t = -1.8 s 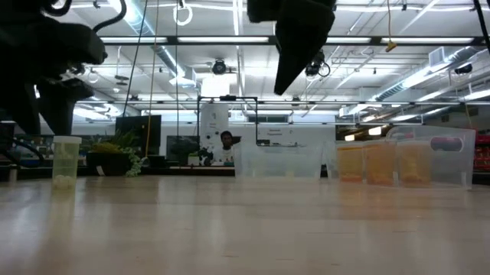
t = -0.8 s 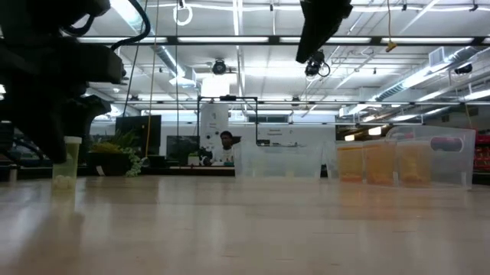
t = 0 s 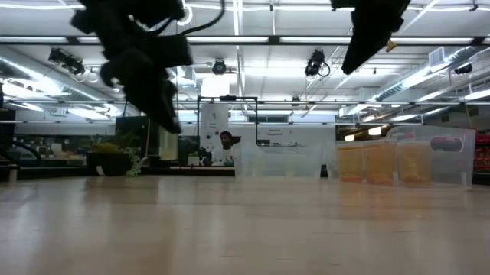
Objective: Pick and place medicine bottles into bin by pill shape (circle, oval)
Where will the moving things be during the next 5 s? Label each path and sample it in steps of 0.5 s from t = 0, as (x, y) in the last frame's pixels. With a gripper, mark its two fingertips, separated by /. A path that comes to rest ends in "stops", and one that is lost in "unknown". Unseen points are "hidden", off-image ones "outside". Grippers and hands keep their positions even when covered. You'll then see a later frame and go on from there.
pale yellow-green pill bottle: (168, 139) (243, 126) (261, 124) (272, 123) (277, 136) (281, 155) (279, 162) stops
robot's left gripper: (176, 131)/(172, 131) (247, 119)/(246, 118) (278, 112)/(280, 111) (269, 120)/(272, 118) (280, 130)/(283, 129) (281, 146)/(284, 147) (276, 150)/(278, 151) (274, 151)/(276, 153) (274, 148)/(278, 150) (278, 124)/(279, 127) (246, 114)/(241, 109)
robot's right gripper: (344, 72)/(346, 75) (351, 73)/(352, 77) (360, 55)/(358, 60) (366, 40)/(362, 46) (365, 39)/(362, 45) (364, 39)/(361, 45) (363, 38)/(361, 44) (363, 38)/(361, 44) (363, 38)/(361, 44) (363, 38)/(361, 44) (360, 36)/(357, 42)

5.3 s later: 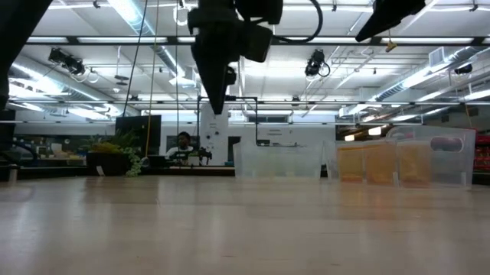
amber pill bottle: hidden hidden hidden hidden hidden hidden hidden hidden hidden (131, 145) (166, 156)
robot's left gripper: (213, 111)/(210, 102) (175, 109)/(166, 105) (88, 128)/(76, 129) outside outside outside outside outside outside (112, 139)/(105, 135) (172, 146)/(171, 143)
robot's right gripper: (361, 37)/(357, 41) (363, 39)/(358, 43) (363, 39)/(358, 42) (361, 36)/(356, 40) (360, 36)/(356, 40) (361, 35)/(356, 40) (361, 35)/(356, 40) (360, 33)/(355, 38) (359, 32)/(354, 37) (358, 30)/(353, 35) (356, 27)/(351, 32)

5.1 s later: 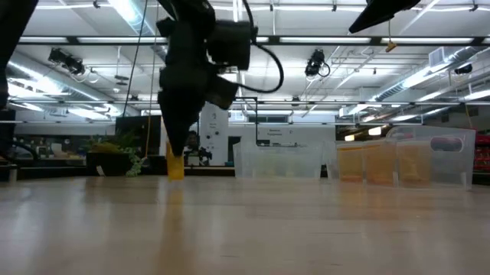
amber pill bottle: (175, 159) (179, 164) (184, 165) (184, 165) (184, 165) (184, 165) (184, 165) (184, 165) (186, 165) (200, 167) (219, 175)
robot's left gripper: (174, 153)/(173, 151) (179, 159)/(178, 158) (184, 159)/(181, 158) (187, 158)/(178, 159) (189, 155)/(176, 160) (173, 149)/(158, 154) (127, 153)/(114, 157) (148, 160)/(143, 162) (169, 167)/(168, 168) (186, 160)/(186, 161) (187, 163)/(187, 164)
robot's right gripper: (355, 28)/(350, 33) (350, 37)/(346, 41) (346, 34)/(343, 39) stops

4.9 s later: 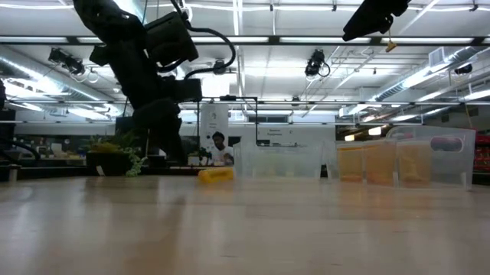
amber pill bottle: (217, 175) (226, 176) (228, 176) (230, 176) (249, 151) (279, 81) (276, 18) (269, 2) (276, 4) stops
robot's left gripper: (184, 162)/(184, 162) (196, 166)/(198, 168) (213, 175)/(219, 181) (214, 178)/(217, 181) (231, 157)/(233, 161) (267, 98)/(271, 99) (266, 21)/(271, 18) (265, 14)/(269, 10) (269, 25)/(273, 22) stops
robot's right gripper: (344, 33)/(343, 40) (346, 33)/(345, 41) (344, 32)/(344, 40) (343, 33)/(343, 41) (318, 61)/(316, 67) (310, 32)/(308, 41) outside outside (283, 1)/(285, 14) outside/(278, 13) (276, 1)/(277, 11)

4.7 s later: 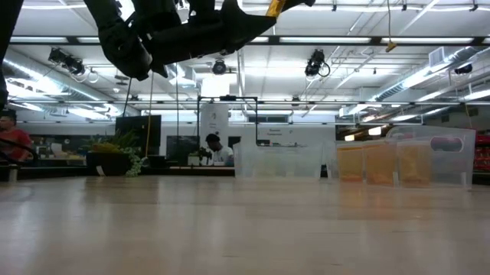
amber pill bottle: (277, 4) (276, 4) (276, 7) (280, 48) (277, 71) (276, 73) (275, 73) (284, 102) (288, 109) (287, 117) (286, 128)
robot's left gripper: (270, 24)/(273, 20) (270, 23)/(273, 20) (271, 34)/(276, 30) (271, 92)/(275, 90) (243, 75)/(245, 72) (206, 53)/(206, 50) (179, 43)/(178, 41) (155, 26)/(154, 24) (142, 28)/(140, 27) (144, 51)/(144, 50) (138, 46)/(138, 46)
robot's right gripper: outside/(277, 12) outside/(275, 8) outside/(274, 7) (279, 39)/(280, 45) (276, 68)/(278, 72) (273, 81)/(277, 85) (272, 71)/(275, 75) (281, 94)/(285, 97) (287, 115)/(292, 117) (284, 81)/(289, 85) (275, 131)/(280, 133)

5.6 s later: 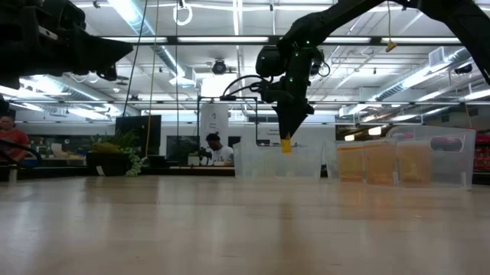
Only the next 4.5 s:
amber pill bottle: (286, 140) (289, 157) (291, 164) stops
robot's left gripper: (132, 49)/(132, 49) (132, 49)/(131, 48) (131, 65)/(131, 64) (131, 67)/(130, 67) (132, 68)/(131, 68) (132, 68)/(132, 68) (133, 68)/(132, 67) (133, 68)/(132, 67) (133, 62)/(133, 61) (134, 55)/(133, 55)
robot's right gripper: (282, 138)/(287, 139) (288, 160)/(292, 160) (284, 160)/(289, 160) (287, 164)/(292, 165) (287, 165)/(293, 165) (286, 146)/(295, 148) (289, 93)/(297, 99) (298, 32)/(301, 44) outside outside

